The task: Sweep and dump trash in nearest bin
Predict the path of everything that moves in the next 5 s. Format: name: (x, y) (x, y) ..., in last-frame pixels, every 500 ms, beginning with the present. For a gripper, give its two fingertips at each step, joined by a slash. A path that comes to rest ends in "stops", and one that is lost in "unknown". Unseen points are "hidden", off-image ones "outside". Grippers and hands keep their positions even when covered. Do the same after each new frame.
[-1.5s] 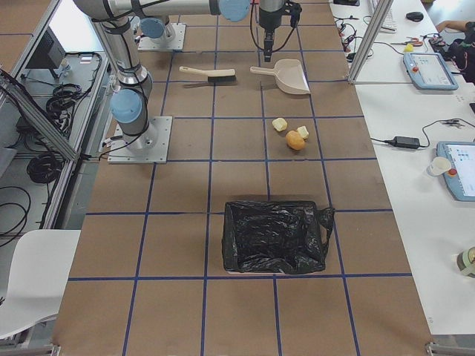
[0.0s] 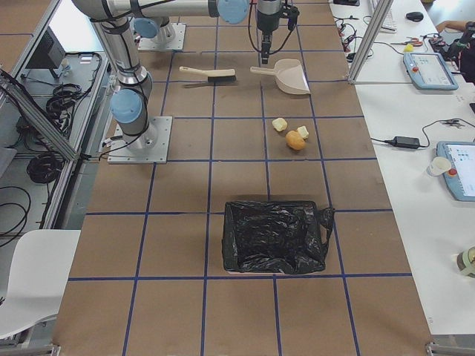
cream hand brush with black bristles: (212, 74) (212, 74) (212, 74) (212, 74) (212, 74) (212, 74) (212, 74) (212, 74) (213, 72) (214, 69) (213, 60)
robot's left gripper: (236, 1)/(236, 9) (222, 29)/(221, 39) (210, 46)/(208, 57) (203, 58)/(201, 70) (200, 64)/(197, 76) (194, 66)/(192, 78) (193, 66)/(190, 78) (194, 66)/(191, 77) (194, 69)/(193, 74) (197, 66)/(196, 70) (194, 55)/(193, 58)

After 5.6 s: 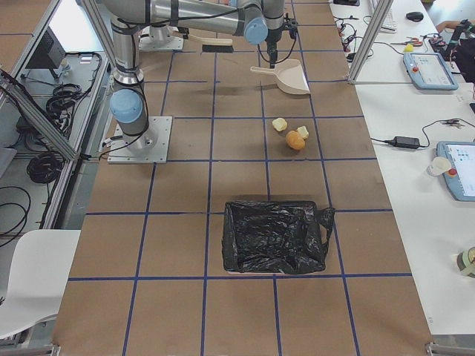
cream hand brush with black bristles: (209, 43) (220, 30) (231, 17) (240, 7) (243, 6) (247, 4) (248, 3) (250, 7) (258, 16) (265, 26) (273, 42)
beige dustpan: (288, 76) (288, 76) (288, 76) (288, 76) (288, 76) (289, 76) (291, 73) (294, 81) (298, 101) (302, 122) (303, 140)
robot's left gripper: (188, 34)/(187, 38) (198, 23)/(197, 26) (215, 10)/(213, 14) outside/(223, 3) outside outside outside outside outside/(229, 3) (241, 14)/(241, 18) (259, 38)/(259, 41)
robot's right gripper: (270, 54)/(272, 68) (272, 57)/(274, 71) (267, 59)/(270, 72) (261, 64)/(264, 77) (260, 67)/(263, 79) (262, 71)/(264, 78) (263, 71)/(264, 75) (270, 68)/(272, 73) (279, 81)/(282, 86) (279, 113)/(285, 118) (279, 157)/(287, 161)

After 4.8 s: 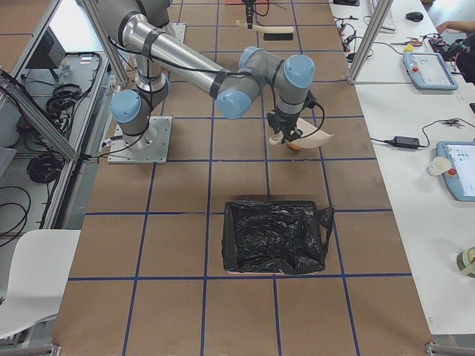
cream hand brush with black bristles: (269, 31) (278, 56) (286, 80) (291, 101) (287, 112) (282, 128) (281, 130) (280, 131) (278, 131) (278, 125) (278, 120)
beige dustpan: (304, 133) (301, 148) (298, 162) (297, 172) (301, 169) (301, 167) (300, 164) (299, 161) stops
pale yellow food chunk: hidden hidden hidden hidden (279, 125) (275, 131) hidden hidden (275, 138) stops
robot's left gripper: (250, 25)/(250, 29) (267, 57)/(267, 61) (274, 79)/(274, 83) (273, 98)/(273, 101) (269, 107)/(269, 111) (260, 118)/(260, 122) (260, 118)/(260, 122) (258, 124)/(258, 128) (257, 125)/(257, 129) (256, 122)/(255, 126) (258, 108)/(257, 112)
robot's right gripper: (277, 136)/(284, 141) (283, 176)/(292, 179) (293, 189)/(301, 190) (302, 190)/(310, 190) (303, 189)/(312, 188) (302, 188)/(310, 188) (300, 185)/(308, 185) (299, 183)/(307, 183) stops

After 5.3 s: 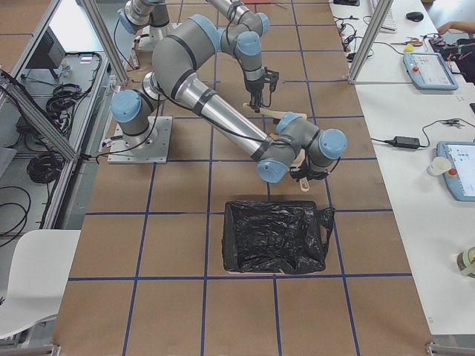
cream hand brush with black bristles: (278, 116) (278, 121) (277, 126) (277, 131) (276, 130) (274, 121) (270, 97) (265, 74) (257, 59) (243, 61) (229, 62)
beige dustpan: (297, 159) (297, 159) (297, 159) (298, 159) (298, 156) (299, 151) (302, 141) (305, 132) (302, 139) (288, 174) (274, 210)
orange bread roll: hidden hidden hidden (295, 153) (296, 153) (296, 153) hidden hidden hidden hidden (258, 235)
pale yellow food chunk: (275, 138) hidden hidden hidden hidden hidden hidden hidden hidden hidden (244, 207)
pale yellow food chunk: hidden hidden hidden hidden hidden hidden hidden hidden (308, 122) (295, 162) (282, 201)
robot's left gripper: (259, 107)/(258, 112) (258, 113)/(258, 118) (257, 118)/(257, 122) (256, 122)/(255, 126) (256, 121)/(255, 125) (253, 116)/(252, 121) (255, 94)/(253, 98) (257, 58)/(255, 62) (238, 41)/(237, 45) (219, 40)/(219, 43) (207, 49)/(207, 52)
robot's right gripper: (298, 179)/(305, 180) (298, 179)/(305, 179) (298, 179)/(306, 179) (298, 179)/(306, 179) (299, 177)/(306, 178) (299, 176)/(307, 177) (299, 173)/(307, 174) (296, 165)/(304, 167) (291, 159)/(300, 162) (263, 203)/(271, 209) (234, 245)/(242, 253)

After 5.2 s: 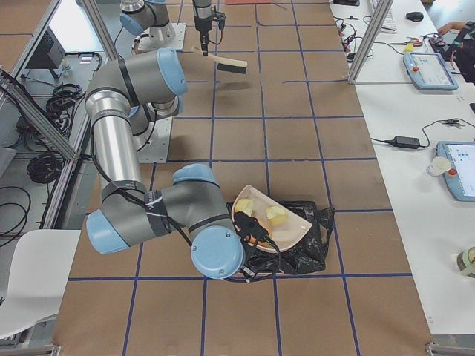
cream hand brush with black bristles: (223, 63) (221, 66) (218, 68) (216, 70) (214, 70) (212, 71) (210, 72) (208, 73) stops
beige dustpan: (269, 222) (269, 235) (268, 248) (274, 241) (282, 229) (289, 195) (295, 157) (302, 125) (309, 112) (315, 100) (317, 91)
pale yellow food chunk: (244, 207) (246, 214) (247, 222) (246, 225) stops
pale yellow food chunk: (277, 216) hidden hidden hidden hidden hidden hidden (278, 231) stops
robot's left gripper: (206, 53)/(206, 56) (204, 56)/(203, 59) (200, 59)/(199, 62) (198, 61)/(198, 64) (197, 60)/(196, 63) (192, 59)/(191, 63) (190, 61)/(190, 64) (189, 63)/(188, 66) (187, 65)/(186, 68) stops
robot's right gripper: (231, 256)/(240, 264) (237, 275)/(247, 282) (248, 275)/(259, 281) (256, 272)/(268, 276) (265, 253)/(277, 257) (259, 198)/(269, 204) (255, 152)/(261, 159) (272, 126)/(277, 132) (287, 112)/(290, 118) (290, 97)/(292, 102) (288, 85)/(290, 91)

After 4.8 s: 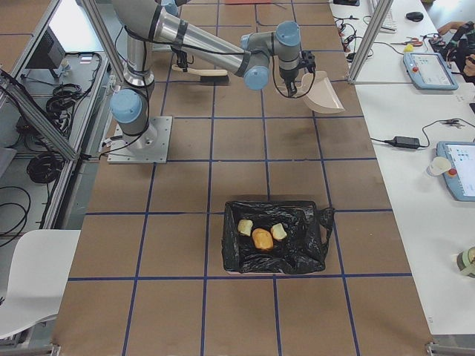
beige dustpan: (319, 93) (315, 88) (311, 84) (305, 80) (299, 77) (295, 74) (291, 74) (288, 76) stops
robot's left gripper: (186, 68)/(186, 72) (187, 68)/(187, 72) (188, 63)/(186, 73) (192, 58)/(189, 68) (205, 43)/(199, 54) (221, 18)/(217, 29) outside outside outside outside outside
robot's right gripper: (289, 89)/(291, 95) (287, 85)/(289, 90) (285, 81)/(286, 87) (277, 74)/(279, 79) (274, 71)/(275, 76) (271, 66)/(271, 71) (263, 67)/(264, 71) (263, 68)/(264, 73) (263, 70)/(264, 74) (263, 69)/(264, 76) (268, 65)/(269, 75)

